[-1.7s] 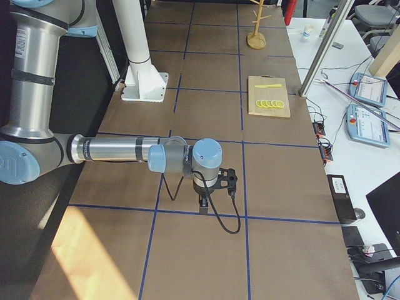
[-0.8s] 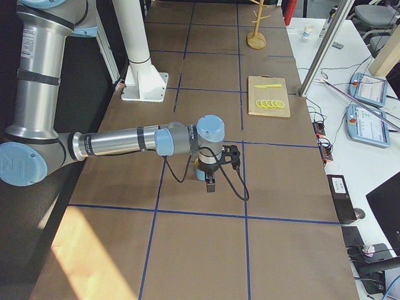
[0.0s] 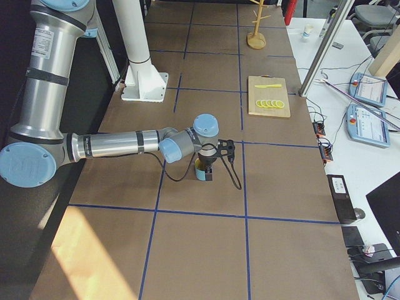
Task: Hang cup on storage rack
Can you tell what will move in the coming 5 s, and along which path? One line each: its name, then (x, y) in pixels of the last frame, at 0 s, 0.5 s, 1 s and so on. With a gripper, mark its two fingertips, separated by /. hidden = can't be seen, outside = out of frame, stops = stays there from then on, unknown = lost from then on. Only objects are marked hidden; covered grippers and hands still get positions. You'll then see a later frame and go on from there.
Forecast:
blue cup with yellow interior: (202, 170) (203, 170) (204, 171) (207, 155) (212, 134) (217, 114) (216, 92) (211, 83) (208, 83) stops
robot's right gripper: (207, 165)/(208, 183) (204, 168)/(204, 184) (204, 167)/(200, 179) (199, 174)/(198, 178) (205, 159)/(205, 159) (216, 118)/(216, 119) (214, 91)/(214, 91) (207, 85)/(206, 86) (205, 88)/(205, 88) (208, 80)/(205, 85) (216, 68)/(211, 78)

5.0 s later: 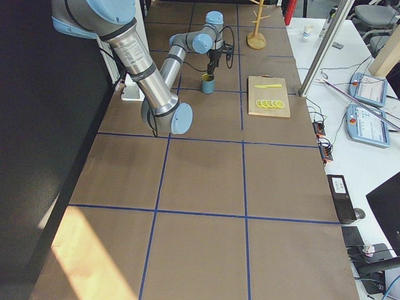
robot's left gripper: outside outside outside/(225, 0) outside/(227, 4) (236, 8)/(229, 12) (236, 25)/(226, 28) (226, 51)/(215, 55) (212, 66)/(201, 71) (207, 77)/(196, 81) (212, 77)/(201, 82) (211, 81)/(200, 86)
robot's right gripper: (217, 68)/(212, 78) (238, 91)/(238, 103) (233, 137)/(238, 153) (202, 185)/(206, 206) (193, 194)/(194, 217) (196, 195)/(197, 218) (197, 194)/(198, 216) stops

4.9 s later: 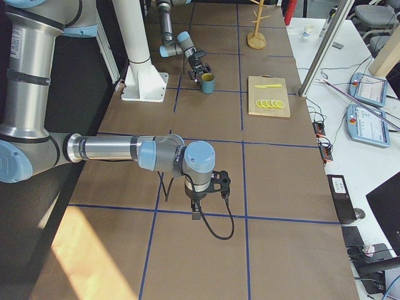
blue cup with yellow interior: (208, 83) (209, 84) (210, 85) (221, 72) (236, 54) (250, 37) (263, 20) (268, 13) (271, 9) stops
robot's left gripper: (211, 81)/(200, 86) (210, 83)/(202, 87) (208, 85)/(206, 86) (210, 74)/(207, 75) (221, 60)/(220, 60) (240, 42)/(240, 40) (256, 21)/(258, 19) (266, 10)/(268, 7) (269, 7)/(271, 4) (267, 9)/(269, 6) (266, 9)/(267, 6)
robot's right gripper: (195, 193)/(196, 215) (195, 193)/(196, 215) (195, 192)/(196, 215) (196, 192)/(197, 214) (197, 191)/(199, 214) (198, 191)/(200, 213) (198, 190)/(200, 213) (198, 190)/(200, 213) (199, 190)/(202, 212) stops

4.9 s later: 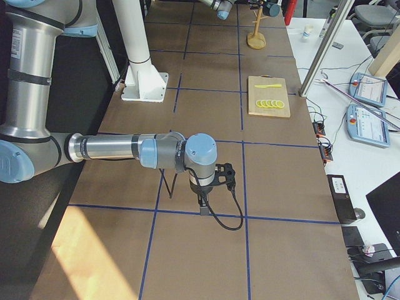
blue cup with yellow interior: (271, 9) (268, 9) (264, 10) stops
robot's left gripper: (266, 9)/(268, 6) (262, 9)/(264, 6) (259, 8)/(261, 6) (257, 10)/(259, 7) (253, 8)/outside outside (234, 1)/outside outside outside outside outside

